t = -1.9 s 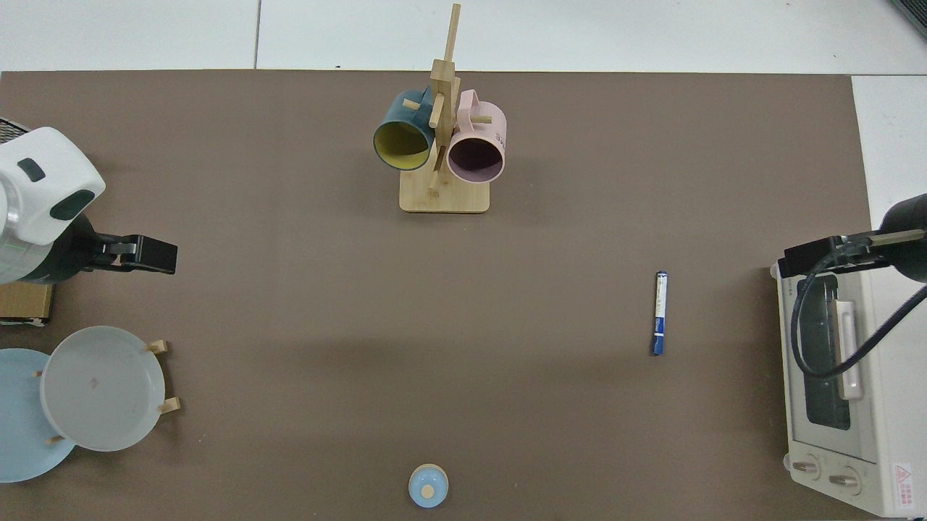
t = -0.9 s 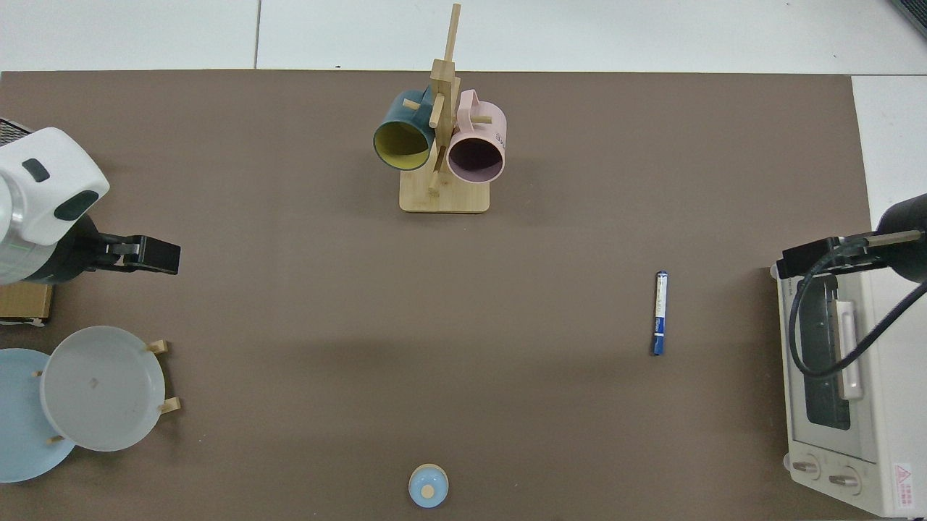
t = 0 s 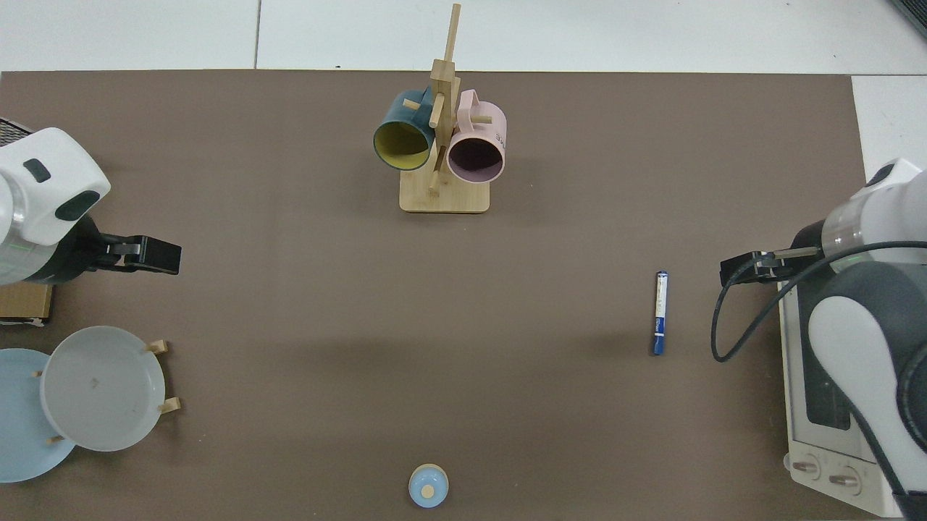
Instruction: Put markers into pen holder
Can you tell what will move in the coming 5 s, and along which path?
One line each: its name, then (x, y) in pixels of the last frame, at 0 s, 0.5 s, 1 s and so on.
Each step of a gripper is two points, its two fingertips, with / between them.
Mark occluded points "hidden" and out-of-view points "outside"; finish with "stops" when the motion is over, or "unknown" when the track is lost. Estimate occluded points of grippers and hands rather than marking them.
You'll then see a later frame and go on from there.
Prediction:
blue and white marker: (659, 313) (659, 313) (659, 313) (659, 313) hidden hidden (591, 285) (478, 271) (442, 264) (403, 252) (380, 247)
robot's left gripper: (173, 266)/(97, 264) (173, 266)/(97, 264) (173, 266)/(97, 264) (173, 266)/(96, 264) (173, 266)/(96, 264) (173, 266)/(96, 264) (173, 266)/(96, 264) (173, 266)/(96, 264) (173, 266)/(97, 264) (231, 288)/(168, 253) (288, 301)/(252, 235)
robot's right gripper: (756, 283)/(697, 285) (710, 292)/(658, 293) (690, 300)/(640, 297) (682, 299)/(647, 297) (663, 297)/(654, 296) (630, 282)/(621, 279) (582, 263)/(574, 255) (488, 266)/(483, 255) (438, 265)/(435, 254) (415, 260)/(414, 248) (402, 260)/(402, 248)

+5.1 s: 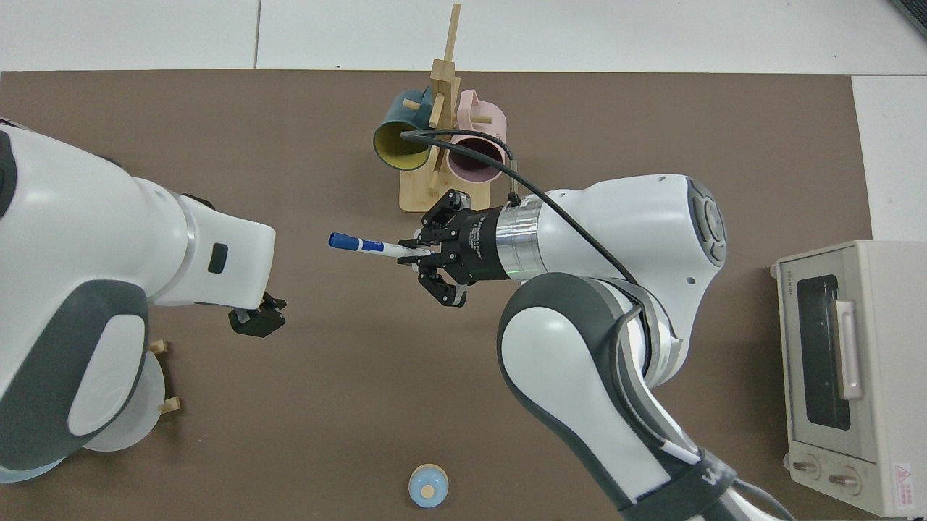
blue and white marker: (378, 247) (374, 250) (374, 250) (374, 250) (374, 250) (369, 250) (267, 247) (119, 246) (23, 247) hidden hidden
robot's left gripper: (293, 296)/(263, 225) (310, 280)/(309, 204) (343, 276)/(348, 227) (348, 254)/(350, 239) (347, 254)/(350, 239) (319, 244)/(321, 229) (178, 256)/(179, 241) (30, 251)/(31, 235) outside outside outside
robot's right gripper: (402, 260)/(403, 247) (397, 264)/(397, 252) (397, 264)/(398, 252) (397, 264)/(398, 252) (397, 265)/(398, 250) (405, 290)/(408, 224) (500, 317)/(465, 263) (660, 281)/(603, 250) (788, 274)/(720, 262) (834, 280)/(760, 275) (838, 267)/(764, 261)

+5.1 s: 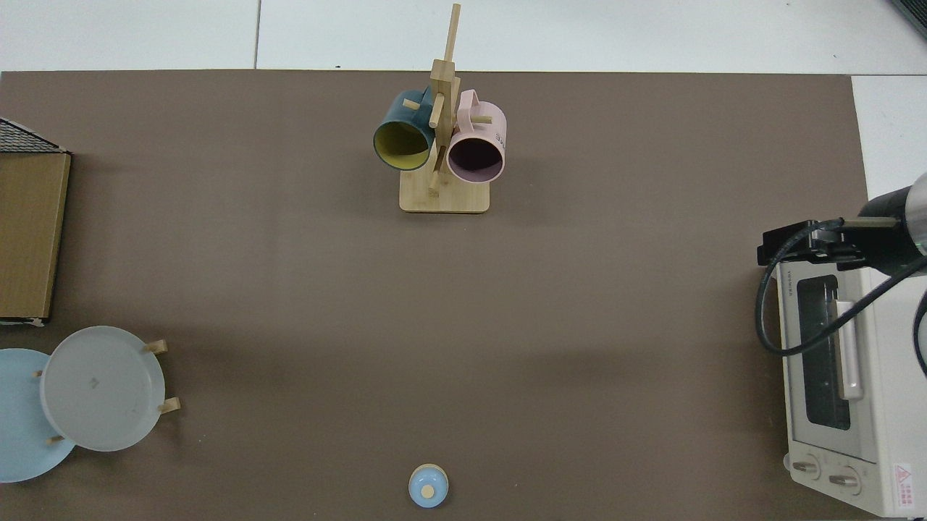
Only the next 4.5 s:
robot's left gripper: outside outside outside outside (37, 274)/(15, 210) (123, 299)/(71, 251) (167, 271)/(96, 261) (176, 258)/(104, 261) (160, 256)/(83, 261) (149, 252)/(72, 251)

